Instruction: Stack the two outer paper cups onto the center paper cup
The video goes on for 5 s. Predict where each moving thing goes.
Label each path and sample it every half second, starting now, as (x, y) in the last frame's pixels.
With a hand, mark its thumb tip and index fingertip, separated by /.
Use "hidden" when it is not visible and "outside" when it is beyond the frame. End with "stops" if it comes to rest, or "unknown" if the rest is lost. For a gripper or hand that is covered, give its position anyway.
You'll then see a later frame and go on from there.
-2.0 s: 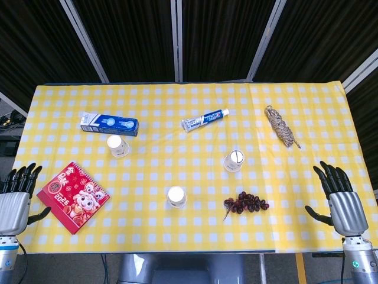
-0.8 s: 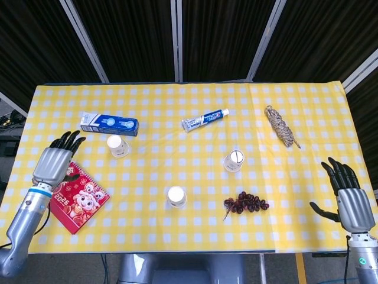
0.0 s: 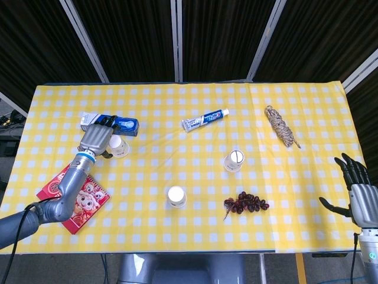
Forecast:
white paper cup: (118, 146) (116, 149) (124, 144) (147, 150) (155, 182) (162, 188) (170, 191) (173, 193) (174, 193) (178, 196) (178, 196)
left robot hand: (112, 155)/(119, 125) (115, 156)/(120, 134) (122, 150)/(126, 131) (142, 157)/(148, 140) (149, 189)/(161, 174) (157, 193)/(168, 179) (166, 197)/(177, 184) (169, 199)/(180, 186) (168, 198)/(178, 185) (165, 203)/(190, 176) (157, 199)/(181, 166)
right robot hand: (320, 198)/(334, 157) (321, 196)/(337, 157) (322, 196)/(337, 157) (323, 196)/(339, 157) (327, 195)/(345, 156) (328, 195)/(346, 156) (330, 195)/(350, 155) stops

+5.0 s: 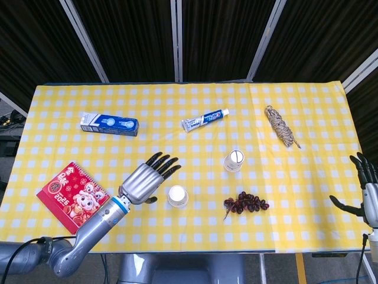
white paper cup with black line: (234, 161) (234, 161) (234, 161) (234, 161) (234, 161) (231, 162) (221, 166) (205, 179) (192, 193) (186, 192) (184, 192)
left robot hand: (157, 199)/(181, 166) (103, 195)/(112, 156) (76, 202)/(76, 162) (74, 201)/(72, 160) (73, 201)/(72, 159) stops
right robot hand: (330, 196)/(350, 156) (311, 191)/(322, 153) (273, 180)/(270, 148) (243, 173)/(237, 145) (234, 169)/(229, 145) (236, 170)/(232, 150) (226, 173)/(222, 155) (212, 185)/(206, 166) (199, 199)/(192, 180) (194, 198)/(187, 180) (191, 198)/(184, 180)

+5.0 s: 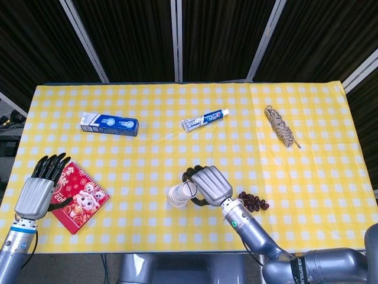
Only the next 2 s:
right robot hand: (191, 198)/(184, 180) (188, 201)/(174, 173) (198, 192)/(186, 164) (221, 184)/(213, 152) (243, 183)/(241, 144)

